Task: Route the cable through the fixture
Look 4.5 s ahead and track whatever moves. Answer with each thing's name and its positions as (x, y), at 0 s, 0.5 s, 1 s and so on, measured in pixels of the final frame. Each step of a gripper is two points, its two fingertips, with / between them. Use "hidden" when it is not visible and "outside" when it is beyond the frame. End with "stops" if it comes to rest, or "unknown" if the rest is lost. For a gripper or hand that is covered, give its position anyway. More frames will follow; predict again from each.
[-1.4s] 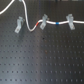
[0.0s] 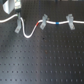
white cable with colored bands: (36, 26) (38, 24) (39, 22) (40, 21) (40, 21) (41, 21) (41, 21) (41, 21) (41, 20) (41, 20)
robot gripper: (19, 19)/(20, 18) (18, 19)/(18, 18) (16, 19)/(17, 18) (16, 20)/(16, 18) (15, 19)/(15, 17) (16, 23)/(16, 21) (14, 24)/(15, 22) (11, 24)/(12, 22) (11, 23)/(12, 22) (10, 23)/(11, 21)

